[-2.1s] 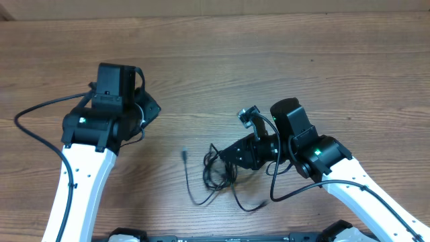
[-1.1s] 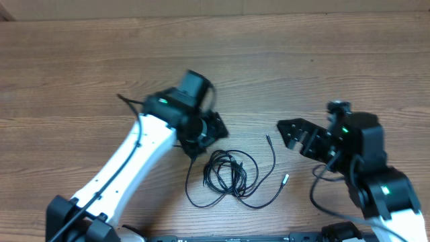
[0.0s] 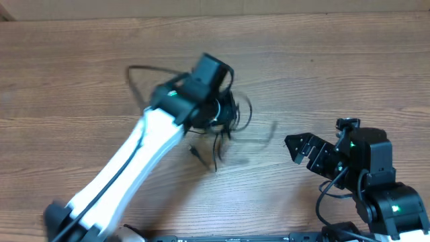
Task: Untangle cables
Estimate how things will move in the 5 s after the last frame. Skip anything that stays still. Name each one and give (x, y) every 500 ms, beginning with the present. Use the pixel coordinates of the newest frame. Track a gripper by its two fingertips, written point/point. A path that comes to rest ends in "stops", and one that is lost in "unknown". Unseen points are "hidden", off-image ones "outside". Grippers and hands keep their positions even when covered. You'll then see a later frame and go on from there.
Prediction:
tangled black cables: (225, 128) (230, 121) (226, 124) (227, 122) (208, 117) (169, 115) (161, 119) (181, 113) (188, 105) (212, 113) (215, 93)
robot's left gripper: (228, 114)/(229, 114) (230, 107)/(230, 107) (228, 110)/(228, 110) (228, 109)/(228, 109) (183, 111)/(184, 111) (112, 115)/(112, 115) (148, 83)/(148, 83) (180, 84)/(181, 84) (189, 89)/(189, 89) (210, 100)/(210, 100) (219, 100)/(219, 100)
robot's right gripper: (288, 140)/(315, 152) (265, 128)/(281, 135) (246, 120)/(252, 121) (244, 113)/(246, 120) (250, 95)/(250, 95) (304, 82)/(304, 82) (306, 89)/(302, 97) (258, 109)/(261, 112) (218, 124)/(228, 124) (215, 116)/(225, 119) (219, 95)/(229, 99)

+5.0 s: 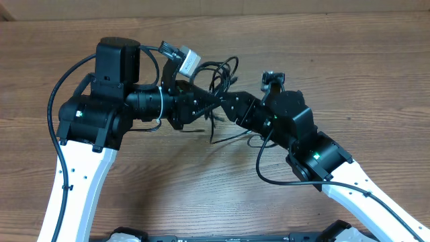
tangled black cables: (215, 93) (207, 111) (170, 120) (124, 125) (171, 113) (190, 112) (197, 118) (207, 123) (208, 128) (209, 135) (215, 134)
robot's left gripper: (219, 100)/(219, 100) (222, 95)/(222, 96) (181, 95)/(181, 95) (130, 100)/(130, 99) (155, 95)/(155, 95) (173, 94)/(174, 94) (198, 106)/(198, 107) (211, 117)/(212, 117) (155, 110)/(163, 106) (172, 116)/(189, 115) (191, 133)/(205, 137)
robot's right gripper: (219, 95)/(229, 99) (214, 98)/(215, 98) (254, 106)/(254, 106) (275, 121)/(275, 121) (271, 133)/(277, 133) (231, 142)/(245, 140) (210, 125)/(217, 129) (215, 123)/(215, 123) (215, 139)/(215, 139) (214, 149)/(214, 149) (215, 150)/(215, 149)

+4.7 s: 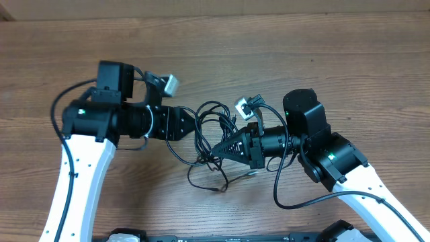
tangled black cables: (211, 138) (217, 132) (219, 132) (217, 130) (193, 126) (193, 129) (193, 131) (193, 132) (193, 132) (193, 132) (192, 127)
robot's left gripper: (185, 124)/(198, 125) (182, 127)/(193, 129) (205, 132)/(215, 139) (205, 126)/(206, 126) (177, 119)/(178, 119) (177, 123)/(178, 123) (177, 127)/(178, 127) (177, 128)/(178, 127) (177, 128)/(178, 127) (177, 128)/(178, 128) (177, 125)/(178, 124)
robot's right gripper: (214, 150)/(214, 150) (221, 139)/(221, 139) (219, 141)/(219, 141) (214, 148)/(215, 147) (217, 159)/(238, 155) (219, 159)/(242, 156) stops

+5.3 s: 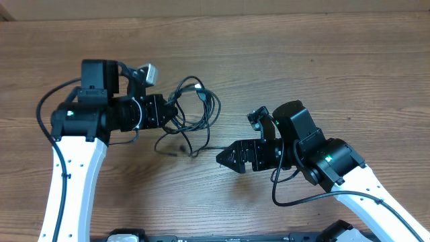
tangled black cables: (191, 117) (190, 120) (190, 124) (186, 137) (184, 164) (181, 157) (178, 145) (174, 133) (178, 146) (191, 161) (197, 173)
robot's left gripper: (175, 110)/(176, 110) (169, 115)/(170, 114) (173, 117)/(174, 117) (171, 134)/(172, 134) (173, 161)/(174, 160) (196, 153)/(197, 152) (185, 108)/(186, 108) (161, 125)/(163, 125) (165, 143)/(166, 142) (186, 154)/(187, 153) (192, 181)/(200, 177)

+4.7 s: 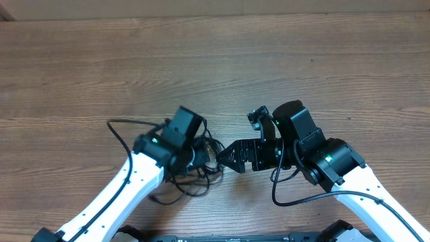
tangled black cables: (198, 165) (196, 177) (152, 148) (149, 149) (153, 148) (165, 140) (203, 86) (202, 117) (191, 165) (203, 159) (206, 134)
robot's left gripper: (201, 160)/(202, 160) (165, 183)/(191, 171) (162, 149)/(191, 139) (160, 125)/(181, 118) (164, 118)/(186, 110) (196, 106)/(197, 106) (209, 52)/(209, 52) (184, 117)/(184, 117) (220, 151)/(220, 151) (230, 157)/(230, 157) (211, 111)/(211, 111)

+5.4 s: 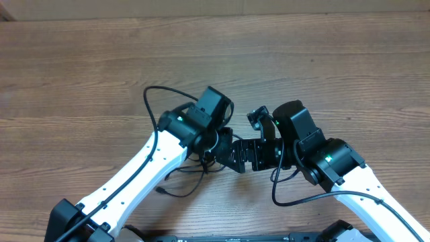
tangled black cables: (200, 161) (200, 163) (200, 162) (200, 162) (200, 158) (202, 143) (212, 137) (222, 130) (220, 132) stops
robot's left gripper: (222, 145)/(222, 145) (221, 151)/(221, 151) (226, 143)/(226, 143) (224, 147)/(224, 147) (221, 149)/(221, 149) (208, 125)/(209, 125) (210, 120)/(210, 120) (225, 117)/(225, 117) (225, 117)/(225, 117) (225, 118)/(225, 118) (223, 122)/(223, 122)
robot's right gripper: (219, 159)/(242, 155) (219, 159)/(242, 155) (219, 159)/(242, 155) (219, 158)/(242, 154) (212, 146)/(232, 139) (228, 143)/(245, 134) (270, 154)/(295, 156) (258, 147)/(267, 156) (225, 139)/(233, 150) (222, 134)/(225, 139) (227, 125)/(227, 125)

